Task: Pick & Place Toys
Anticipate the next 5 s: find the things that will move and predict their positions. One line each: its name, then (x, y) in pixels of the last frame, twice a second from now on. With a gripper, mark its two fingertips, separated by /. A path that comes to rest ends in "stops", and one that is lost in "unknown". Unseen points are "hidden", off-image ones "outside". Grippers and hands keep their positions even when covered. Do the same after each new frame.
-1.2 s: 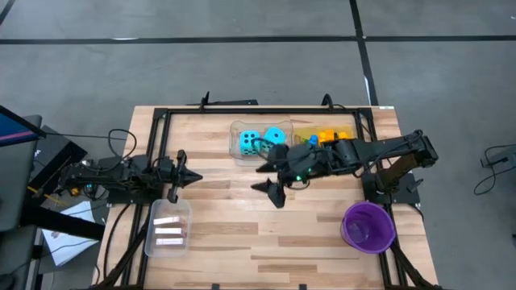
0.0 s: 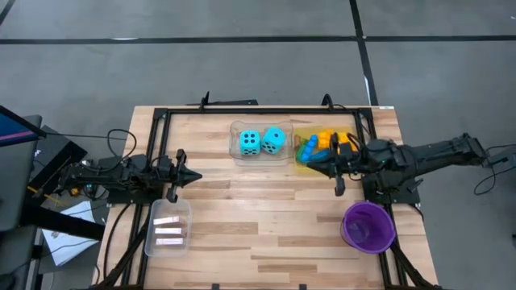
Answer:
robot's right gripper: (305, 165)/(305, 165) (322, 173)/(322, 173) stops

